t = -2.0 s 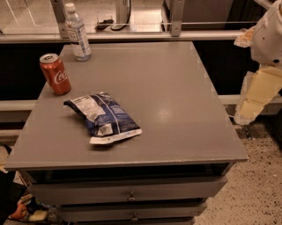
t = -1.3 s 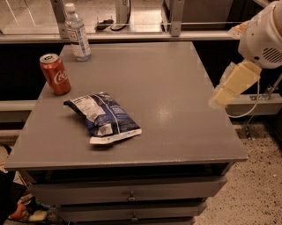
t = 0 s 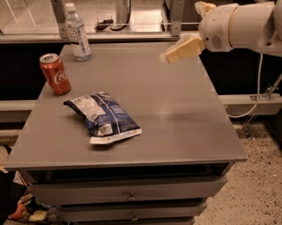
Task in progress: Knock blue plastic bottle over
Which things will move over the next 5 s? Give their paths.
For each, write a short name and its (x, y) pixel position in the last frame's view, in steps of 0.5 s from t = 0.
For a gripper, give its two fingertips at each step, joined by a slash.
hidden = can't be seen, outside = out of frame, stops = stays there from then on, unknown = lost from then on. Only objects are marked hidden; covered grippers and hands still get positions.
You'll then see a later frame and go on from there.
robot gripper with yellow fingers: (163, 59)/(197, 5) (149, 47)/(182, 0) (130, 41)/(164, 1) (110, 42)/(145, 9) (93, 44)/(125, 15) (85, 42)/(117, 14) (74, 42)/(107, 14) (70, 41)/(104, 15) (68, 41)/(101, 17) (68, 42)/(98, 18) (68, 42)/(96, 20)

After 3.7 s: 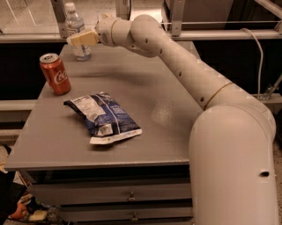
clear plastic water bottle: (78, 34) (78, 34) (78, 34) (78, 34) (78, 34) (79, 33) (77, 33) (76, 33) (81, 34) (90, 33) (98, 29)
robot gripper with yellow fingers: (68, 41)/(103, 15) (68, 41)/(100, 17) (68, 42)/(97, 19) (66, 42)/(94, 21) (66, 41)/(89, 24) (68, 37)/(81, 27) (68, 36)/(78, 29) (67, 36)/(77, 29) (71, 38)/(81, 30) (81, 38)/(90, 29) (89, 34)/(97, 25)

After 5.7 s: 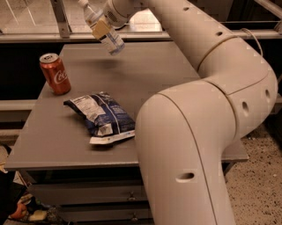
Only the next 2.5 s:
clear plastic water bottle: (103, 29) (109, 39) (108, 50) (104, 56) (98, 58) (98, 58)
robot gripper with yellow fingers: (95, 36)/(102, 27) (101, 46)/(108, 37) (101, 57)/(107, 47) (98, 64)/(103, 53) (92, 67)/(98, 55) (92, 67)/(98, 55)

